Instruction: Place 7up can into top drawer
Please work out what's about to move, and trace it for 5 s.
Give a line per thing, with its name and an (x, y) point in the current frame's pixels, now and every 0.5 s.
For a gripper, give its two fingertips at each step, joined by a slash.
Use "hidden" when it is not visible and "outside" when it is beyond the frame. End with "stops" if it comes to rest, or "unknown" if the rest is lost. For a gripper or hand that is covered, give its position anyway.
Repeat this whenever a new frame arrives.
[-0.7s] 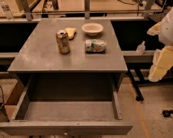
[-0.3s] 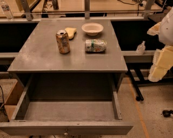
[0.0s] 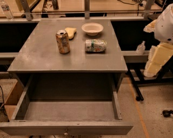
white and green 7up can: (96, 46) (96, 46) (96, 46) (96, 46) (96, 46) (96, 46) (95, 46) (94, 47) (94, 47) (93, 53) (90, 71)
robot gripper: (148, 75)/(145, 30) (135, 66)/(136, 27) (125, 61)/(128, 26) (116, 57)/(118, 26) (106, 54)/(109, 27) (102, 55)/(105, 31) (99, 54)/(101, 37) (97, 53)/(98, 41) (99, 53)/(98, 40) (99, 60)/(98, 45) (97, 79)/(96, 63)

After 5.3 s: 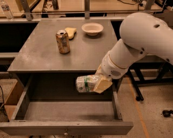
white and green 7up can: (89, 84) (89, 86) (86, 91) (83, 96) (82, 98) (81, 100) (80, 100) (81, 102) (84, 105) (95, 106) (96, 106)
robot gripper: (96, 91)/(95, 75) (96, 94)/(95, 78) (93, 99)/(92, 84) (89, 104)/(88, 89) (88, 105)/(87, 91) (86, 107)/(86, 93) (85, 108)/(85, 93) (85, 108)/(86, 93) (85, 111)/(86, 92) (87, 116)/(89, 83) (89, 113)/(91, 77)

